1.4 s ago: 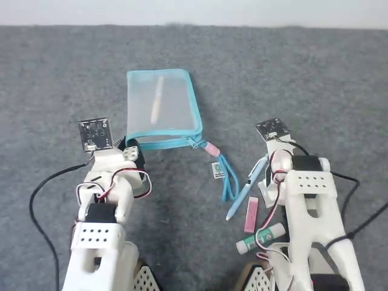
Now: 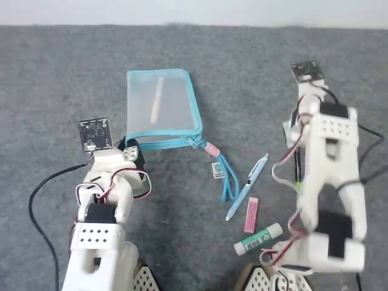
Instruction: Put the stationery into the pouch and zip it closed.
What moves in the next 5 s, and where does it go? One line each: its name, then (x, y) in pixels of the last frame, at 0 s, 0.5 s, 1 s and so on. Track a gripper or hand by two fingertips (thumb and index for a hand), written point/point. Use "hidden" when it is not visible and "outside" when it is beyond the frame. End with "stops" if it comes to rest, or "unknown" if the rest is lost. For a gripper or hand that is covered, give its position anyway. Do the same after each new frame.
blue-trimmed mesh zipper pouch: (162, 109) (162, 109) (162, 109) (162, 108) (168, 106) (172, 106) (170, 104) (169, 103) (171, 105) (166, 106) (162, 107)
green and black pen: (297, 161) (294, 162) (291, 162) (286, 159) (243, 165) (212, 160) (193, 131) (179, 110) (172, 97) (169, 97) (166, 98)
left gripper: (125, 138)/(130, 139) (125, 137)/(130, 139) (125, 136)/(130, 138) (125, 135)/(131, 137) (136, 133)/(141, 135) (142, 133)/(148, 135) (143, 133)/(149, 135) (143, 133)/(149, 135) (142, 133)/(148, 135) (133, 134)/(139, 135) (124, 134)/(130, 135)
right gripper: (291, 133)/(307, 130) (289, 143)/(302, 141) (287, 153)/(297, 152) (282, 157)/(290, 155) (239, 163)/(245, 159) (204, 157)/(210, 152) (187, 127)/(196, 122) (196, 138)/(206, 132) (221, 175)/(232, 168) (229, 194)/(239, 184) (237, 212)/(246, 200)

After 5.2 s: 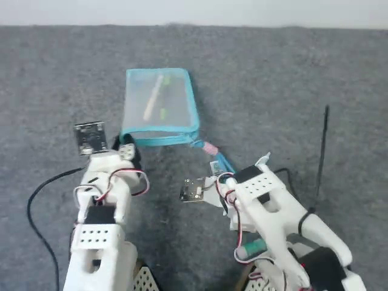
blue-trimmed mesh zipper pouch: (160, 108) (153, 108) (149, 107) stops
green and black pen: (165, 98) (158, 97) (153, 97) stops
pink rectangular eraser: hidden hidden (272, 204) (276, 191) (277, 179) (271, 173) (272, 175) stops
left gripper: (120, 134)/(126, 135) (115, 133)/(120, 135) stops
right gripper: (241, 219)/(249, 206) (256, 204)/(267, 197) (266, 192)/(279, 188) (270, 183)/(281, 180) (271, 175)/(283, 173) (264, 171)/(280, 169) (276, 187)/(293, 186) (289, 203)/(306, 203) (291, 215)/(310, 216) (289, 218)/(309, 219) (289, 218)/(309, 219)

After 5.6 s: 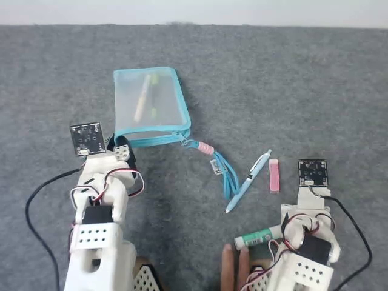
green and white glue stick: (259, 237) (260, 239) (260, 240) (259, 239) (258, 238) (255, 235) (254, 234) (250, 236) (242, 251) (237, 278) (281, 253)
human hand: (221, 290)/(228, 245) (218, 290)/(223, 243) (217, 290)/(221, 239) (220, 290)/(227, 238) (222, 290)/(232, 237) (223, 290)/(233, 238) (223, 290)/(235, 240) (222, 290)/(236, 247) (222, 290)/(236, 256) outside outside

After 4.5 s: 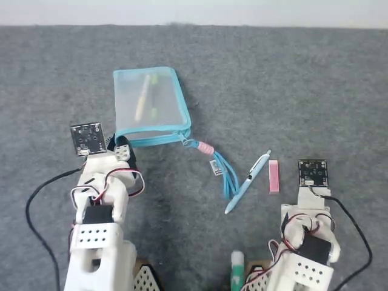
blue-trimmed mesh zipper pouch: (151, 107) (151, 107) (152, 107) (152, 107) (155, 106) (156, 107) (156, 107) (156, 107) (156, 107) (156, 107) (164, 103)
green and black pen: (154, 97) (154, 97) (154, 97) (155, 97) (157, 96) (157, 96) (158, 96) (158, 96) (158, 96) (158, 96) (166, 94)
green and white glue stick: (237, 278) (281, 253) (325, 228) (369, 203) (300, 176) (291, 176) hidden (291, 176) (290, 175) (290, 174) (272, 152)
left gripper: (115, 135)/(120, 136) (115, 134)/(121, 136) (116, 134)/(122, 136) (117, 134)/(123, 136) (122, 134)/(128, 136) (124, 136)/(130, 139) (124, 137)/(130, 139) (124, 137)/(130, 139) (124, 137)/(130, 139) (124, 137)/(130, 139) (134, 128)/(140, 130)
right gripper: (289, 218)/(309, 219) (289, 218)/(309, 219) (289, 218)/(309, 219) (289, 218)/(309, 219) (289, 218)/(309, 219) (276, 215)/(298, 213) (279, 206)/(306, 199) (287, 188)/(312, 182) (286, 182)/(306, 176) (285, 177)/(297, 173) (269, 162)/(281, 158)

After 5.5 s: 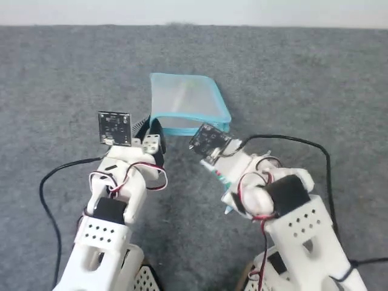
blue-trimmed mesh zipper pouch: (188, 105) (206, 110) (197, 110) (188, 105) (185, 102) (183, 104) (179, 107) (177, 107) stops
green and black pen: (184, 94) (198, 99) hidden (180, 97) (176, 97) (170, 97) (167, 98) (165, 97) stops
green and white glue stick: (222, 178) (211, 164) (206, 138) hidden hidden hidden hidden hidden (191, 90) stops
left gripper: (150, 116)/(156, 119) (166, 120)/(172, 123) (166, 126)/(171, 129) (166, 131)/(171, 133) (165, 132)/(171, 135) (160, 132)/(166, 134) (150, 130)/(156, 133) (147, 130)/(153, 132) (139, 130)/(145, 131) stops
right gripper: (224, 189)/(233, 181) (212, 174)/(221, 166) (201, 142)/(212, 135) (196, 123)/(207, 117) (192, 115)/(207, 108) (187, 116)/(205, 107) (180, 121)/(198, 111) (206, 150)/(227, 138) (252, 171)/(276, 161) (262, 181)/(281, 175) (267, 181)/(280, 178)

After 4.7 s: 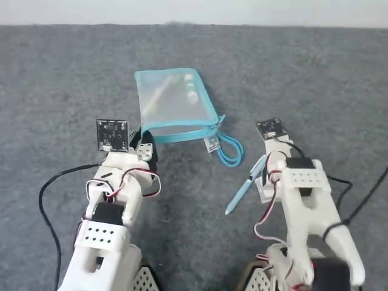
pink rectangular eraser: hidden hidden (264, 155) (214, 147) (195, 135) hidden (175, 92) stops
light blue pen: (249, 181) (248, 181) (246, 182) (246, 182) (246, 182) (246, 182) (246, 182) (246, 182) (249, 179) (265, 167) (271, 151)
left gripper: (141, 129)/(147, 131) (141, 129)/(147, 131) (141, 129)/(147, 131) (147, 129)/(153, 131) (151, 129)/(157, 132) stops
right gripper: (265, 184)/(283, 179) (267, 178)/(278, 175) (262, 165)/(273, 161) (214, 159)/(223, 152) (188, 136)/(199, 130) (188, 125)/(203, 118) (207, 122)/(226, 114) (222, 150)/(242, 145) (238, 177)/(256, 174) (261, 165)/(269, 164) (268, 152)/(275, 150)

